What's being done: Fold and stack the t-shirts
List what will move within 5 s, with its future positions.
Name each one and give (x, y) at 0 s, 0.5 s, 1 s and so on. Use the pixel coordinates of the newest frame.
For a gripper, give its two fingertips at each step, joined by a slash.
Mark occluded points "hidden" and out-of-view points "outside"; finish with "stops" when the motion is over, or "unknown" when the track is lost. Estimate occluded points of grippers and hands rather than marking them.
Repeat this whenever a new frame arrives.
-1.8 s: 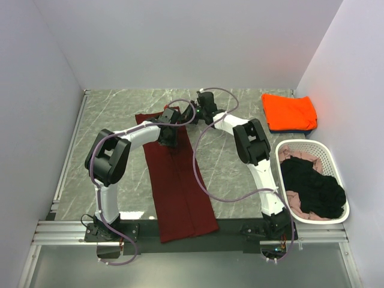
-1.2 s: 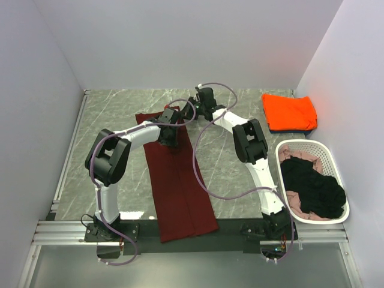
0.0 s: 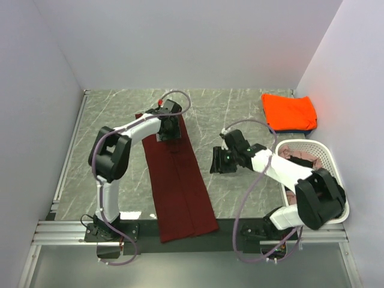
dark red t-shirt: (177, 178) (179, 166) (178, 159) (178, 158) (178, 158) (178, 158) (178, 159) (179, 160) (181, 159) (182, 152) (181, 148)
robot's left gripper: (165, 141)/(177, 139) (173, 128)/(183, 127) (159, 122)/(172, 118) (145, 176)/(160, 172) (144, 202)/(160, 197) (149, 211)/(160, 209) (153, 218)/(161, 216) (161, 218)/(162, 218) (164, 227)/(164, 227) (164, 176)/(164, 176) (158, 161)/(158, 161)
robot's right gripper: (211, 171)/(219, 171) (215, 176)/(223, 177) (207, 193)/(216, 192) (209, 206)/(216, 206) (209, 209)/(215, 209) (210, 211)/(210, 211) (210, 211)/(210, 211) (210, 211)/(210, 211) (219, 224)/(219, 224) (211, 174)/(211, 174) (207, 154)/(207, 154)

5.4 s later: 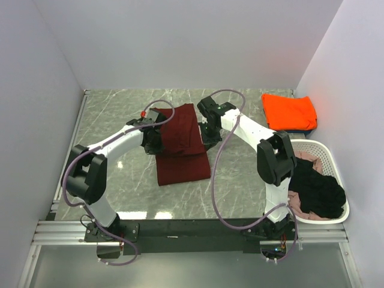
robot's left gripper: (158, 153)/(158, 153) (157, 155)/(157, 155) (149, 153)/(159, 150) (164, 169)/(164, 168) (164, 179)/(164, 178) (160, 176)/(162, 175) (163, 152)/(164, 152) (160, 147)/(161, 147) (164, 163)/(166, 161) (161, 178)/(163, 177) (159, 175)/(161, 173)
robot's right gripper: (207, 149)/(207, 149) (204, 147)/(204, 147) (206, 147)/(210, 147) (182, 155)/(184, 154) (179, 145)/(180, 145) (186, 133)/(188, 133) (188, 141)/(189, 141) (200, 139)/(201, 140) (176, 159)/(178, 161) (193, 176)/(195, 177) (197, 165)/(199, 166)

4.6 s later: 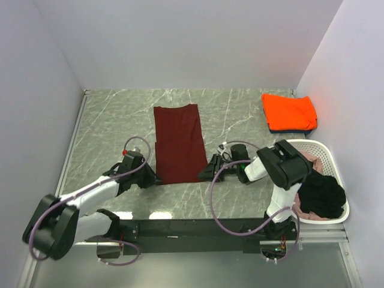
robot's left gripper: (159, 181)/(161, 179) (161, 175)/(163, 173) (154, 174)/(156, 172) (163, 144)/(164, 143) (158, 145)/(159, 144) (144, 146)/(151, 139) (141, 178)/(153, 173) (144, 183)/(156, 179) (144, 183)/(156, 178) (147, 183)/(156, 180) (150, 184)/(158, 181)
robot's right gripper: (197, 176)/(199, 178) (195, 160)/(197, 162) (204, 165)/(206, 167) (197, 133)/(199, 135) (202, 138)/(203, 140) (205, 135)/(209, 137) (203, 175)/(211, 175) (199, 178)/(206, 178) (200, 180)/(204, 180) (201, 180)/(201, 180) (201, 180)/(201, 180)

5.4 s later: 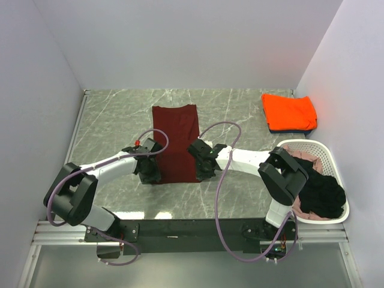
dark red t-shirt: (177, 145) (177, 149) (182, 193) (181, 177) (179, 172) (178, 169) (178, 168) (178, 166) (178, 166) (177, 162) (177, 161)
robot's left gripper: (152, 183)/(158, 181) (160, 188)/(160, 188) (163, 237)/(163, 237) (162, 196)/(162, 196) (153, 176)/(153, 176) (149, 162)/(149, 162) (150, 159)/(152, 158) (141, 156)/(152, 149) (157, 159)/(164, 154) (157, 149)/(162, 144) (151, 146)/(157, 140)
robot's right gripper: (201, 180)/(201, 180) (201, 185)/(201, 185) (219, 227)/(219, 227) (215, 189)/(215, 189) (204, 162)/(204, 162) (197, 148)/(197, 148) (197, 149)/(197, 149) (198, 145)/(203, 144) (183, 148)/(186, 147) (184, 141)/(187, 142) (192, 133)/(194, 135)

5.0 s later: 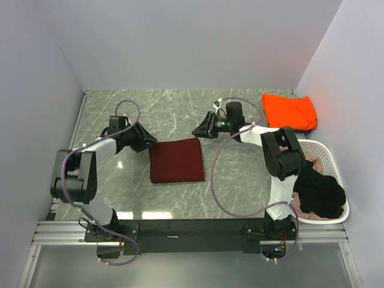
robot's left gripper: (151, 146)/(157, 140) (157, 168)/(162, 163) (148, 168)/(153, 162) (154, 177)/(157, 174) (150, 181)/(153, 178) (135, 160)/(145, 151) (133, 177)/(147, 165) (153, 177)/(160, 172) (147, 185)/(152, 179) (155, 167)/(166, 162) (200, 172)/(212, 177)
robot's right gripper: (192, 133)/(194, 135) (186, 155)/(188, 157) (190, 157)/(192, 159) (180, 173)/(182, 174) (186, 174)/(188, 176) (155, 175)/(157, 177) (158, 180)/(161, 182) (187, 170)/(190, 171) (197, 175)/(199, 176) (219, 163)/(228, 165) (236, 168)/(252, 173)

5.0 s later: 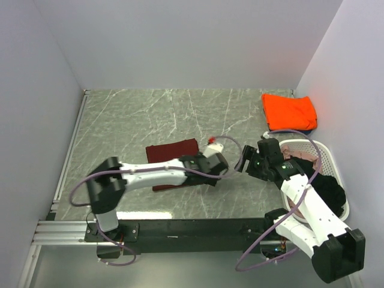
dark red t-shirt: (175, 164) (175, 164) (175, 164) (176, 165) (177, 166) (178, 166) (182, 164) (189, 160) (218, 140) (244, 123) (260, 113)
robot's left gripper: (200, 172)/(212, 177) (200, 179)/(209, 184) (202, 179)/(205, 180) (202, 179)/(202, 179) (202, 176)/(202, 176) (202, 176)/(202, 176) (200, 175)/(204, 177) (163, 144)/(182, 144) (116, 133)/(136, 128) (111, 139)/(130, 132) (113, 141)/(132, 136)
robot's right gripper: (236, 168)/(252, 174) (237, 171)/(254, 178) (237, 172)/(253, 178) (225, 173)/(239, 180) (209, 165)/(217, 176) (194, 162)/(199, 171) (196, 168)/(196, 168) (207, 158)/(207, 158) (237, 131)/(237, 131) (257, 113)/(257, 113) (269, 102)/(269, 102)

